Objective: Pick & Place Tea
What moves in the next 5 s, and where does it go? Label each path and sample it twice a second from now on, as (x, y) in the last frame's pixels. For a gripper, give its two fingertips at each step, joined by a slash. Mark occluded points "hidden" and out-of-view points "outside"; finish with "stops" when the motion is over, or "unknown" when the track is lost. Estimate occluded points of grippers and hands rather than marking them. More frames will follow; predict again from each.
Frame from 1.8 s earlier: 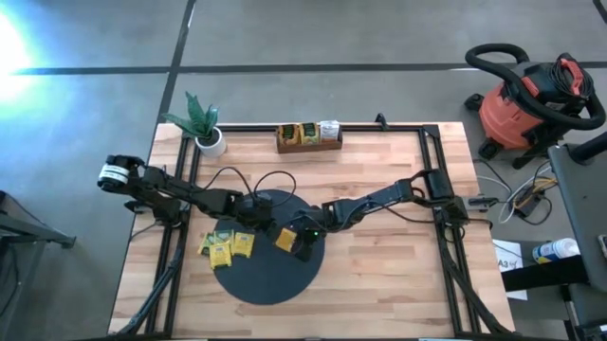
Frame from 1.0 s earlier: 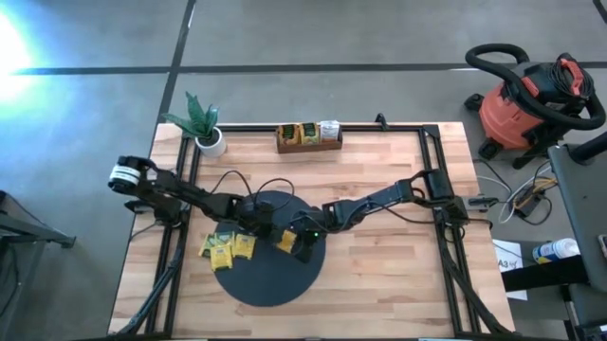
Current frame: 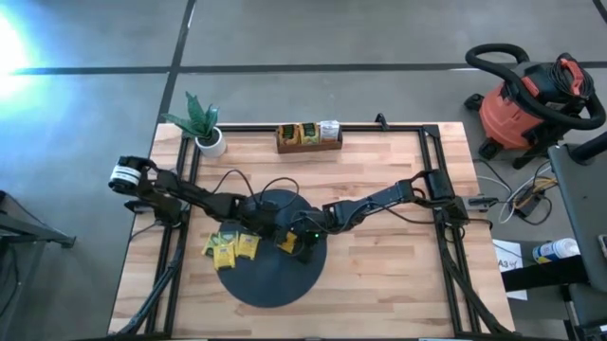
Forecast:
orange tea bag: (287, 242) (288, 235) (288, 228) (288, 221) (278, 213) (299, 226) (315, 232) (322, 233) (327, 235) (328, 235) (321, 226)
robot's left gripper: (284, 239)/(288, 240) (284, 238)/(288, 240) (283, 238)/(283, 238) (285, 221)/(285, 221) (276, 209)/(276, 209) (291, 229)/(291, 229) (311, 234)/(311, 234) (318, 234)/(318, 234) (322, 236)/(322, 236) (322, 235)/(322, 235) (322, 221)/(319, 225)
robot's right gripper: (297, 242)/(298, 241) (296, 242)/(296, 240) (293, 240)/(293, 239) (303, 206)/(304, 204) (304, 193)/(305, 191) (307, 188)/(307, 187) (318, 210)/(315, 206) (324, 226)/(320, 222) (326, 230)/(324, 228) (326, 233)/(326, 233) (323, 229)/(323, 229)

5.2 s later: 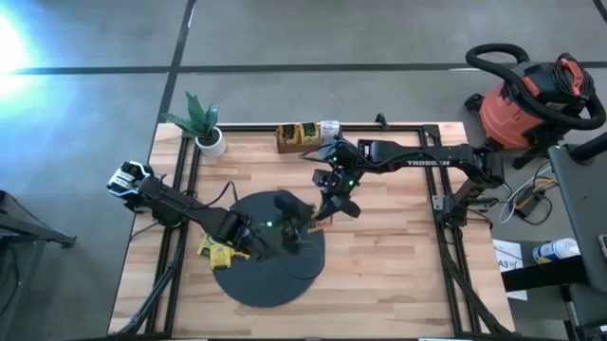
orange tea bag: (319, 223) (303, 182) (299, 154) (302, 163) (304, 171) (304, 174) (304, 174) (301, 170) (284, 141) (286, 140) (288, 138)
robot's left gripper: (316, 206)/(316, 212) (277, 170)/(282, 176) (266, 156)/(272, 160) (279, 165)/(281, 168) (280, 162)/(282, 165) (296, 168)/(298, 172) (300, 171)/(301, 172) (296, 168)/(296, 168) (280, 144)/(280, 144) (290, 140)/(290, 140) (285, 139)/(285, 139)
robot's right gripper: (319, 220)/(319, 220) (305, 185)/(305, 185) (297, 154)/(297, 154) (304, 162)/(304, 162) (304, 170)/(304, 170) (304, 173)/(304, 173) (304, 173)/(304, 173) (305, 177)/(306, 174) (311, 165)/(314, 161) stops

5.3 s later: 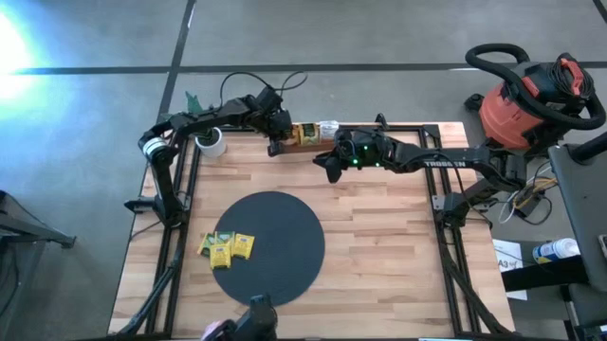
yellow tea bag: (220, 256) (220, 256) (220, 256) (220, 256) (220, 256) (220, 256) (220, 256) (220, 256) (223, 253) (225, 251) (232, 247)
green tea bag: (224, 241) (224, 241) (224, 241) (224, 241) (224, 241) (224, 241) (224, 241) (225, 241) (230, 238) (232, 237) (238, 235)
robot's left gripper: (287, 139)/(287, 139) (281, 140)/(281, 140) (277, 136)/(278, 139) (271, 133)/(273, 137) (262, 186)/(264, 190) (230, 236)/(233, 238) (205, 259)/(209, 261) (212, 258)/(215, 260) (219, 250)/(222, 252) (235, 257)/(238, 260) (242, 277)/(245, 279)
robot's right gripper: (313, 161)/(316, 158) (314, 161)/(317, 158) (314, 162)/(317, 159) (316, 166)/(318, 163) (313, 185)/(314, 182) (316, 218)/(316, 215) (316, 227)/(317, 223) (311, 219)/(313, 216) (307, 230)/(310, 228) (294, 244)/(297, 242) (308, 242)/(310, 240)

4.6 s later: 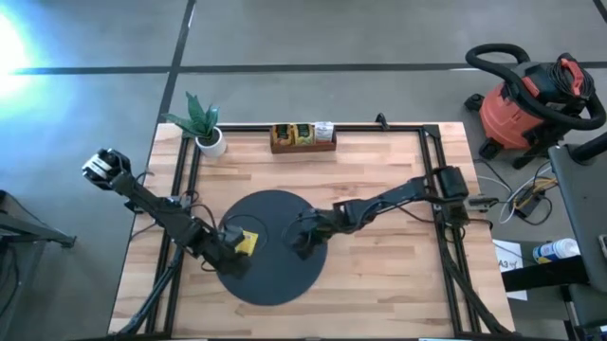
round black mat: (270, 247) (276, 251) (291, 246) (296, 235) (298, 233) (298, 233) (298, 233) (298, 233) (298, 233) (299, 233) (303, 236)
yellow tea bag: (247, 242) (253, 243) (274, 227) (286, 211) stops
yellow tea bag: (226, 251) (234, 246) (258, 224) (272, 202) (274, 197) (274, 196) (276, 196) (277, 198) (278, 199) (280, 199) (284, 201)
green tea bag: (232, 237) (240, 235) (267, 214) (282, 195) (284, 192) (285, 191) (286, 191) stops
yellow-green tea bag: hidden (226, 235) (253, 212) (272, 189) (275, 185) (275, 185) (275, 185) (276, 185) (277, 185) (279, 185) (282, 186)
robot's left gripper: (239, 263)/(241, 266) (242, 277)/(244, 279) (253, 253)/(256, 255) (258, 223)/(261, 225) (268, 200)/(271, 202) (270, 196)/(273, 197) (266, 200)/(268, 201) (269, 199)/(272, 199) (268, 198)/(271, 199) (268, 198)/(270, 199) (274, 200)/(276, 201)
robot's right gripper: (296, 244)/(298, 242) (309, 245)/(311, 243) (316, 267)/(317, 265) (320, 273)/(322, 271) (310, 241)/(312, 239) (298, 213)/(301, 211) (289, 203)/(295, 199) (287, 204)/(294, 201) (287, 204)/(294, 202) stops

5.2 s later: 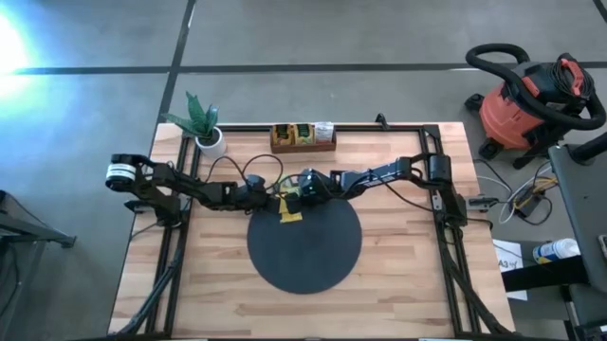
yellow tea bag: (285, 202) (285, 202) (288, 190) (287, 179) stops
robot's left gripper: (274, 200)/(277, 201) (275, 200)/(278, 201) (269, 185)/(271, 186) (264, 168)/(264, 167) (266, 166)/(266, 164) (267, 170)/(266, 168) (274, 176)/(274, 174) (279, 177)/(278, 174) stops
robot's right gripper: (287, 207)/(294, 205) (289, 205)/(290, 205) (289, 191)/(289, 191) (301, 173)/(301, 173) (294, 172)/(294, 172) (301, 171)/(301, 171) (296, 180)/(296, 180) stops

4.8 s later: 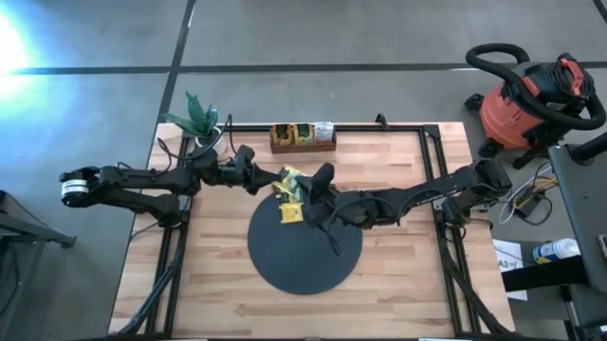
yellow tea bag: (288, 179) (288, 176) (289, 180) (288, 184) (288, 187) (293, 185) (297, 183) (298, 173) stops
robot's left gripper: (281, 176)/(281, 176) (281, 173)/(281, 173) (281, 176)/(281, 176) (273, 190)/(273, 190) (285, 191)/(285, 191) (294, 179)/(294, 179) (295, 178)/(295, 178) (294, 171)/(294, 171) stops
robot's right gripper: (296, 181)/(296, 180) (302, 180)/(303, 171) (335, 189)/(340, 180) (324, 181)/(328, 174) (319, 186)/(319, 181) (321, 186)/(322, 181) (318, 188)/(320, 179) (314, 175)/(316, 167) (308, 177)/(310, 169) (308, 176)/(310, 170) (309, 173)/(309, 173)

